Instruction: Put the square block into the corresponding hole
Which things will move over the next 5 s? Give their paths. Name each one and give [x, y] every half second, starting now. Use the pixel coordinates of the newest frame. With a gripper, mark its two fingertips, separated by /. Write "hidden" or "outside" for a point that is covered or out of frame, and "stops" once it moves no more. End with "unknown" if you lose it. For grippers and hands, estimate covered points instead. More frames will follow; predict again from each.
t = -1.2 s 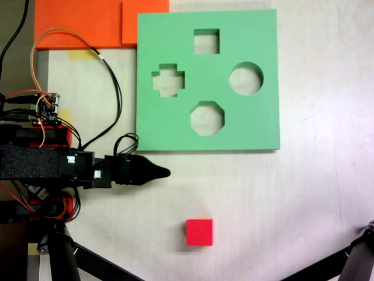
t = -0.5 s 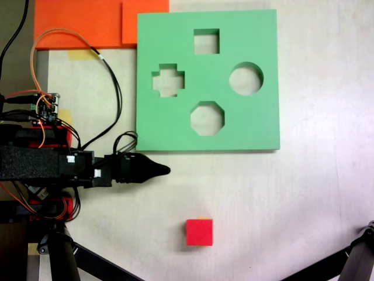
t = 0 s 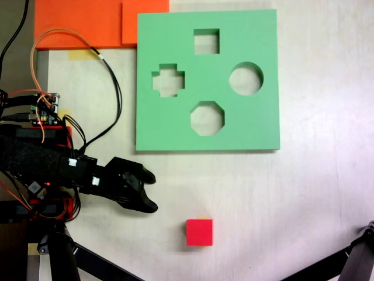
red square block: [199, 232] [199, 232] [199, 232] [199, 232] [199, 232] [197, 225] [195, 208] [195, 172] [198, 79] [195, 52] [201, 43]
black robot gripper: [154, 180]/[156, 209] [169, 201]/[167, 241] [185, 216]/[181, 268] [197, 220]/[192, 279] [199, 219]/[196, 265] [197, 212]/[195, 239] [194, 195]/[189, 221] [192, 159]/[186, 185] [195, 64]/[193, 90] [192, 36]/[191, 62] [197, 28]/[197, 53]

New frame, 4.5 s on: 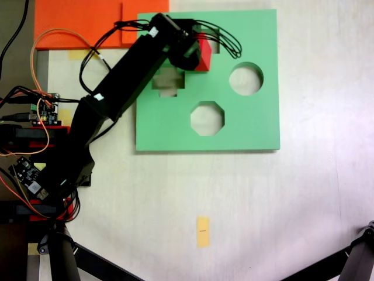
red square block: [195, 52] [201, 43] [205, 35] [201, 35] [197, 35] [200, 35] [205, 35] [206, 37] stops
black robot gripper: [192, 36]/[191, 62] [197, 28]/[197, 53] [201, 21]/[201, 46] [197, 21]/[198, 46] [192, 21]/[194, 47] [195, 21]/[198, 46] [200, 21]/[201, 46] [205, 21]/[206, 61] [196, 33]/[198, 89] [168, 97]/[178, 152] [171, 177]/[180, 202]

